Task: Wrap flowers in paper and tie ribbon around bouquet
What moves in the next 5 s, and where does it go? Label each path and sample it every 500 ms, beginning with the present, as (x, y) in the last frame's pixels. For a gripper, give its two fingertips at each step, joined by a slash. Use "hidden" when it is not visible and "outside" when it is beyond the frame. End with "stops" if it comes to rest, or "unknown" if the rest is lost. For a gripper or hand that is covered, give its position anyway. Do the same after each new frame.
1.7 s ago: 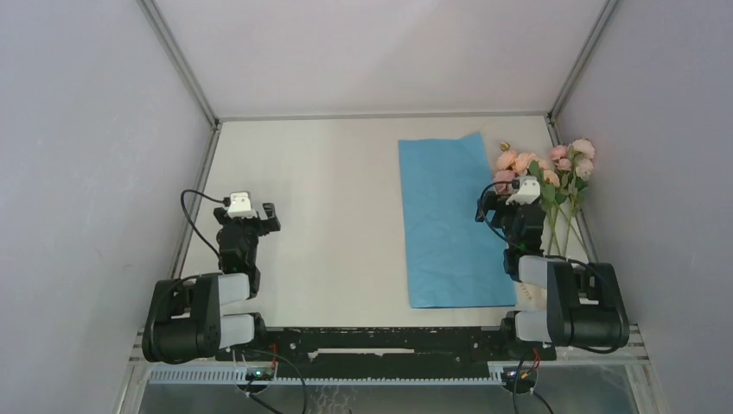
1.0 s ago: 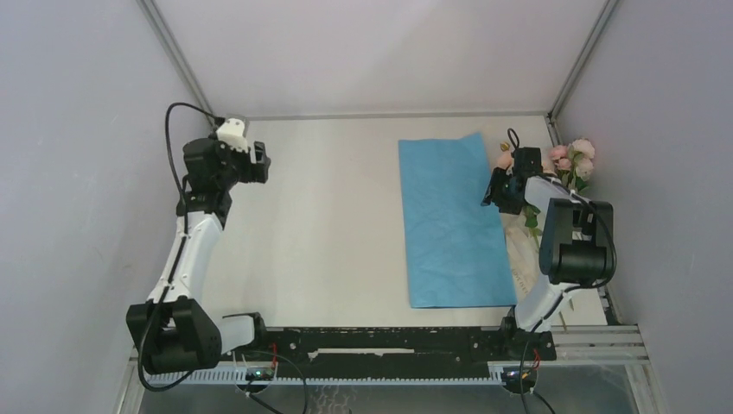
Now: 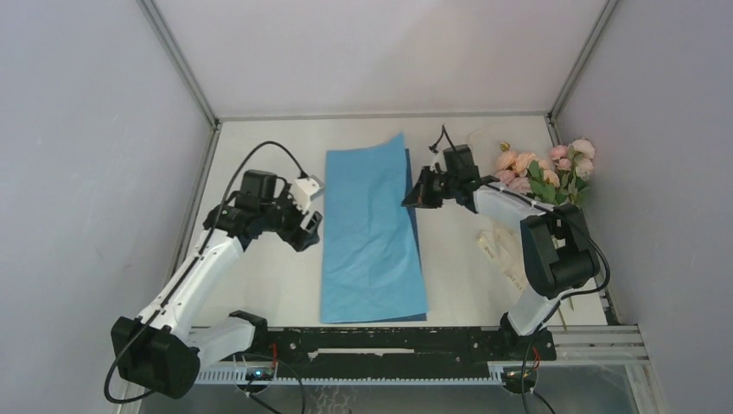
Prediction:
blue wrapping paper: (371, 234) (353, 236) (345, 231) (338, 229) (349, 225) (367, 217) (349, 212) (343, 207) (350, 203) (359, 207) (362, 216)
robot's left gripper: (301, 221)/(318, 239) (322, 207)/(343, 226) (331, 219)/(353, 230) (339, 226)/(339, 226) (339, 205)/(339, 205) (328, 180)/(328, 180) (275, 202)/(275, 202) (268, 205)/(268, 205) (287, 176)/(287, 176) (289, 184)/(289, 184) (298, 195)/(298, 195)
robot's right gripper: (403, 203)/(403, 203) (339, 200)/(339, 200) (336, 194)/(336, 194) (335, 196)/(335, 196) (396, 192)/(397, 192) (450, 212)/(453, 213) (433, 227)/(437, 228) (425, 224)/(430, 225) (429, 221)/(437, 222) (428, 228)/(437, 228) (448, 217)/(457, 218)

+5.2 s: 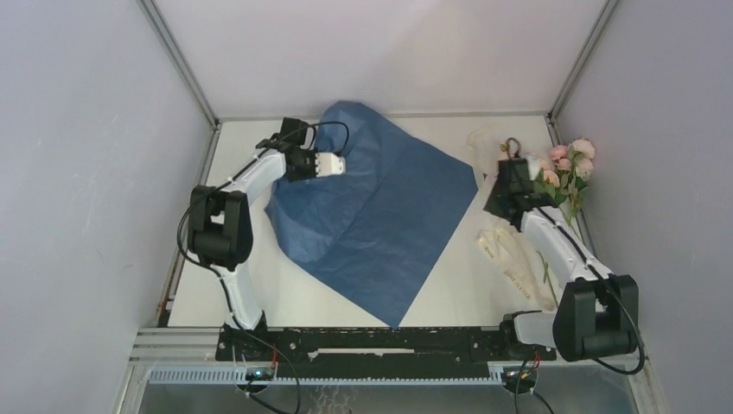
peach rose stem: (533, 202) (533, 202) (533, 202) (545, 187) (558, 171) (538, 162) (459, 162) (380, 163) (355, 184) stops
peach rose stem: (552, 217) (552, 217) (552, 217) (546, 213) (540, 210) stops
pink rose stem: (529, 224) (529, 224) (529, 224) (525, 219) (521, 214) stops
robot's left gripper: (301, 168)/(302, 176) (277, 142)/(297, 167) (274, 176)/(296, 199) (273, 182)/(296, 203) (273, 184)/(297, 204) (270, 177)/(294, 199) (271, 184)/(295, 206) (249, 208)/(276, 222) (250, 214)/(277, 227) (248, 216)/(275, 227) (249, 223)/(276, 234)
robot's right gripper: (492, 207)/(501, 210) (564, 213)/(573, 220) (557, 192)/(574, 200) (542, 183)/(557, 188) (558, 174)/(558, 174) (590, 148)/(590, 148) (496, 147)/(496, 147) (376, 154)/(376, 154) (400, 148)/(428, 146) (531, 192)/(544, 199) (531, 205)/(540, 208)

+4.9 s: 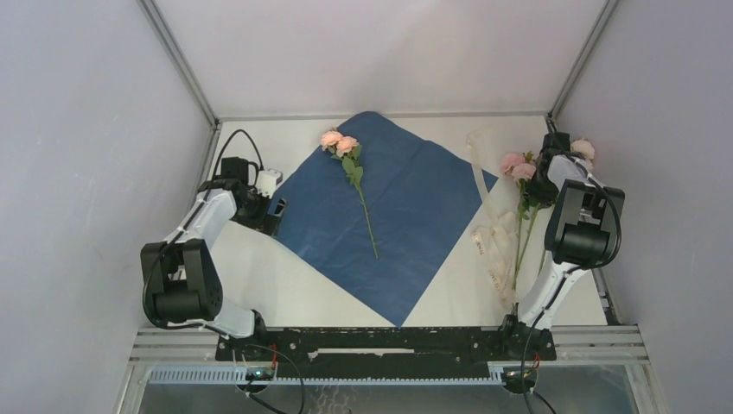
peach rose stem: (536, 207) (537, 207) (536, 209) (564, 152) (514, 120) (391, 143) (357, 159) (377, 180) (387, 187) stops
pink rose stem: (519, 210) (519, 210) (519, 210) (519, 210) (519, 210) (519, 210) (519, 210) (519, 210) (519, 210) (516, 207) (532, 202)
robot's left gripper: (249, 223)/(276, 234) (250, 224)/(277, 234) (249, 225)/(276, 235) (249, 223)/(277, 234) (254, 203)/(281, 213) (351, 188)/(367, 201) (366, 204)/(366, 204) (356, 213)/(381, 207) (326, 192)/(353, 199) (303, 184)/(331, 191) (287, 179)/(316, 184)
robot's right gripper: (531, 204)/(540, 208) (537, 197)/(550, 202) (532, 216)/(540, 220) (569, 191)/(569, 191) (445, 128)/(445, 128) (356, 167)/(356, 167) (381, 158)/(392, 159) (515, 178)/(536, 188) (522, 203)/(531, 207) (516, 195)/(525, 199) (536, 189)/(536, 189)

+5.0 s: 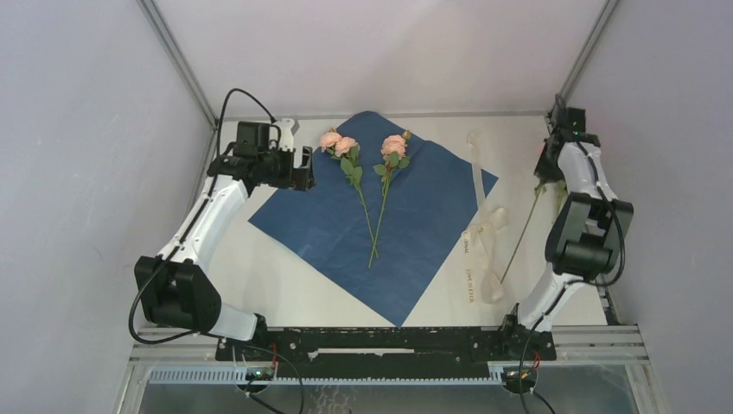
pink rose stem: (534, 201) (470, 125) (376, 174) (378, 188) stops
small pink rose stem: (558, 202) (558, 202) (558, 202) (558, 202) hidden (557, 202) (548, 195) (547, 140) (491, 155) (430, 174) (376, 192)
robot's left gripper: (285, 178)/(314, 183) (268, 176)/(298, 177) (262, 178)/(292, 179) stops
robot's right gripper: (544, 182)/(544, 182) (455, 117)/(455, 117) (370, 168)/(376, 168) (489, 149)/(515, 152) (553, 203)/(573, 209) (553, 206)/(564, 210) (548, 201)/(548, 201) (552, 146)/(552, 146) (382, 164)/(382, 164) (380, 184)/(397, 185) (536, 185)/(563, 198)

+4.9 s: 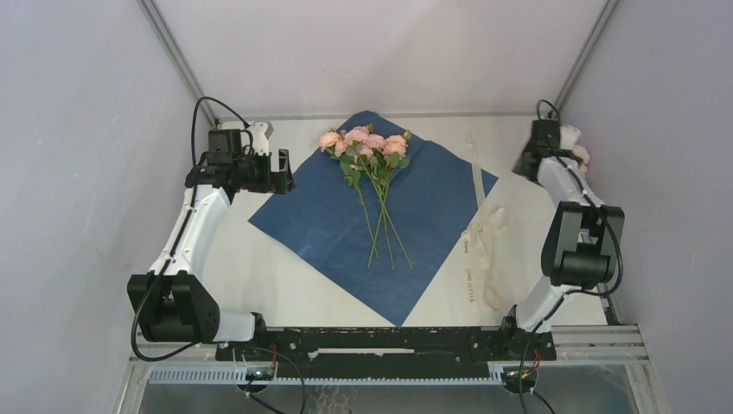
pale pink rose stem: (574, 198) (574, 198) (558, 198) (544, 175) (505, 95) (373, 160) (383, 173) stops
robot's left gripper: (265, 182)/(294, 185) (265, 182)/(294, 184) (265, 182)/(294, 184) (265, 181)/(294, 184) (264, 181)/(294, 184) (264, 185)/(293, 189) (266, 187)/(295, 191) (331, 217)/(335, 219) (364, 231)/(367, 231) (370, 231)/(374, 232) (352, 233)/(361, 259)
robot's right gripper: (526, 175)/(554, 188) (556, 206)/(575, 216) (555, 204)/(556, 204) (543, 182)/(543, 182) (513, 112)/(513, 112) (368, 167)/(368, 167) (377, 171)/(390, 169) (407, 226)/(407, 226) (386, 230)/(386, 230) (391, 228)/(391, 228) (411, 252)/(427, 253)

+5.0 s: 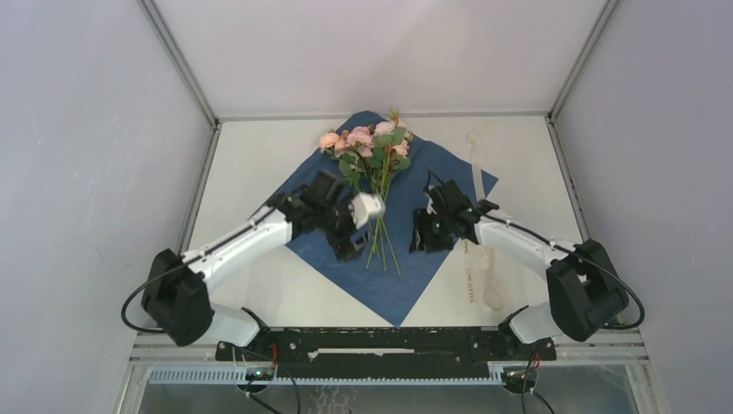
blue wrapping paper: (376, 214) (374, 214) (369, 212) (368, 210) (368, 210) (369, 207) (370, 203) (369, 199) stops
robot's left gripper: (351, 231)/(362, 257) (363, 277)/(355, 310) (371, 274)/(362, 307) (366, 279)/(355, 311) (364, 297)/(364, 298) (368, 290)/(368, 290) (367, 269)/(367, 269) (362, 240)/(362, 240) (362, 236)/(362, 236) (361, 237)/(361, 237) (346, 227)/(354, 238)
robot's right gripper: (411, 251)/(427, 251) (403, 287)/(420, 293) (391, 286)/(402, 293) (391, 280)/(391, 280) (394, 280)/(394, 280) (412, 252)/(424, 253) (408, 258)/(408, 258) (418, 261)/(418, 261) (408, 239)/(424, 239) (389, 251)/(399, 249) (397, 249)/(397, 249)

